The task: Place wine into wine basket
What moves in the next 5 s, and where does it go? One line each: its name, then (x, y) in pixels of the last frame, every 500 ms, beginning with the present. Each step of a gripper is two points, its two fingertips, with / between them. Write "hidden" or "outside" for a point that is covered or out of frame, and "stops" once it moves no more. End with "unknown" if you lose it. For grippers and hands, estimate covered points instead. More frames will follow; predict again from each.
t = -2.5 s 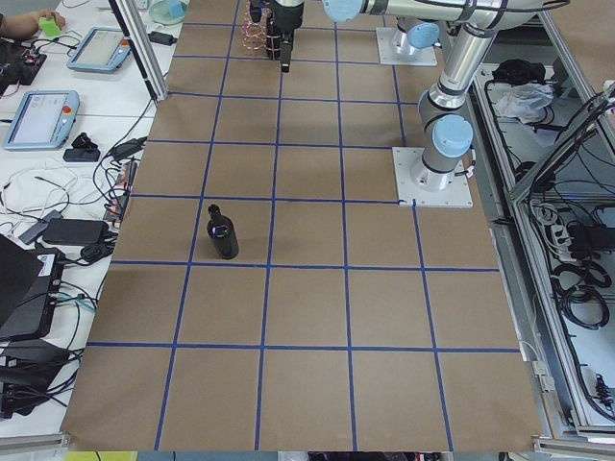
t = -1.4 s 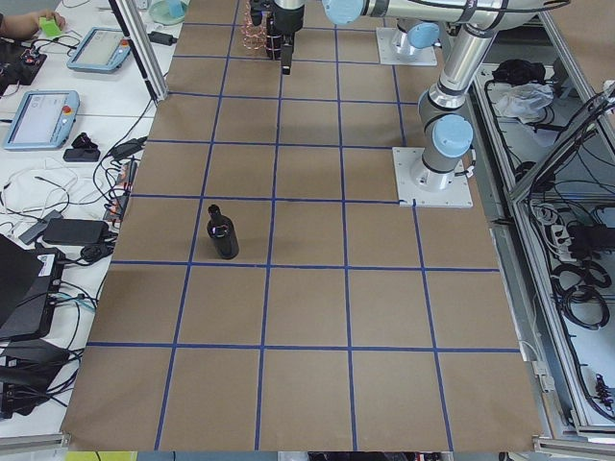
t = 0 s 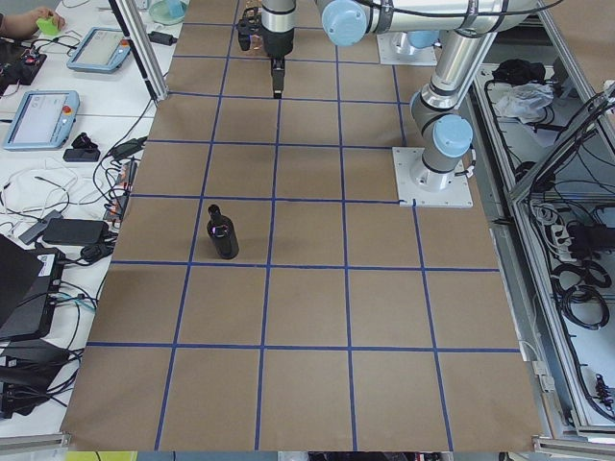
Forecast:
dark wine bottle: (223, 234) (223, 234) (223, 234) (223, 234) (223, 234) (223, 234) (223, 234) (223, 234) (223, 225) (224, 204) (225, 183)
robot's left gripper: (276, 103)/(276, 82) (267, 146)/(264, 121) (240, 185)/(238, 158) (221, 213)/(221, 185) (213, 230)/(214, 202) (211, 231)/(211, 206) (213, 229)/(213, 209) (214, 226)/(214, 212) (216, 223)/(216, 214) (215, 212)/(215, 202) (219, 168)/(219, 159)

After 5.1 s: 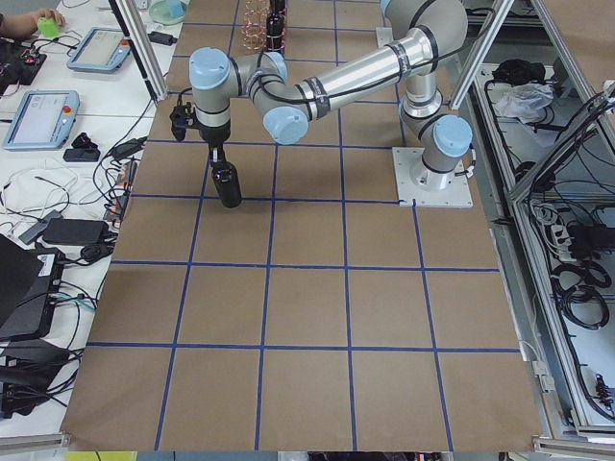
dark wine bottle: (225, 181) (246, 157) (267, 134) (285, 115) (290, 114) (294, 113) (298, 112) stops
robot's left gripper: (220, 164)/(220, 155) (234, 125)/(234, 117) (262, 101)/(261, 94) (282, 101)/(281, 94) (289, 102)/(288, 95) (294, 96)/(292, 89) (295, 98)/(294, 92) stops

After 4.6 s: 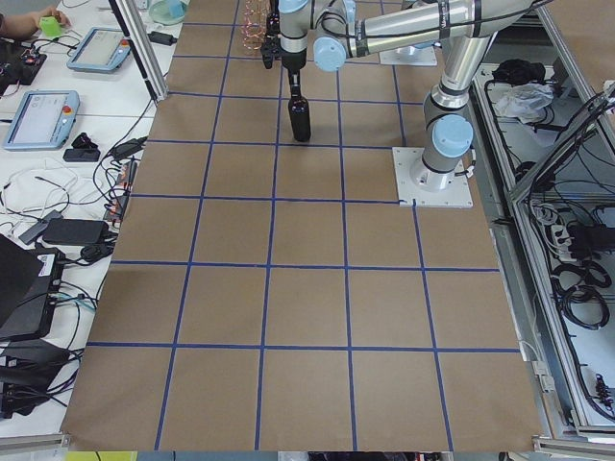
robot's left gripper: (295, 100)/(294, 93) (296, 102)/(295, 93) (296, 99)/(294, 81) (276, 85)/(274, 65) (271, 101)/(268, 79) (272, 123)/(270, 100) (277, 143)/(275, 118) (279, 144)/(277, 119) stops
robot's right gripper: outside outside outside outside outside outside (284, 10)/outside (274, 42)/(281, 28) (276, 75)/(281, 61) (289, 94)/(291, 76) (297, 100)/(297, 82)

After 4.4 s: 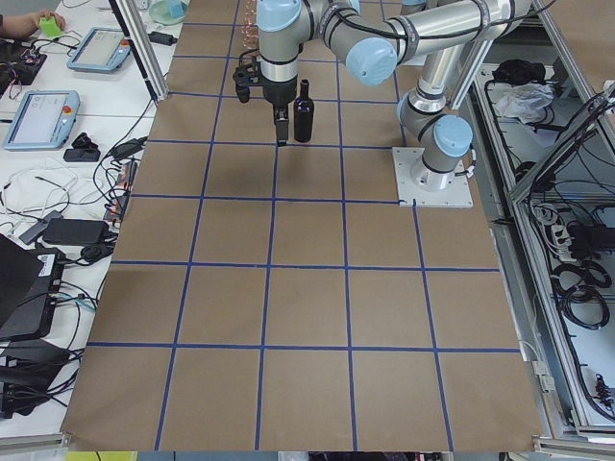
dark wine bottle: (304, 115) (304, 115) (304, 115) (304, 115) (304, 115) (304, 115) (304, 115) (306, 85) (309, 49) (312, 12) hidden
robot's left gripper: (282, 145)/(279, 120) (282, 146)/(280, 121) (282, 145)/(280, 119) (283, 145)/(280, 119) (283, 144)/(280, 119) (283, 144)/(281, 118) (283, 144)/(281, 118) (283, 141)/(281, 115) (281, 128)/(280, 103) (282, 102)/(280, 79) (285, 83)/(283, 62)
robot's right gripper: (286, 90)/(289, 73) (295, 98)/(295, 80) (304, 103)/(303, 86) (310, 98)/(310, 89) (310, 97)/(309, 90) (307, 97)/(306, 89) (307, 96)/(306, 90) (305, 76)/(305, 70) (310, 32)/(310, 26) outside outside

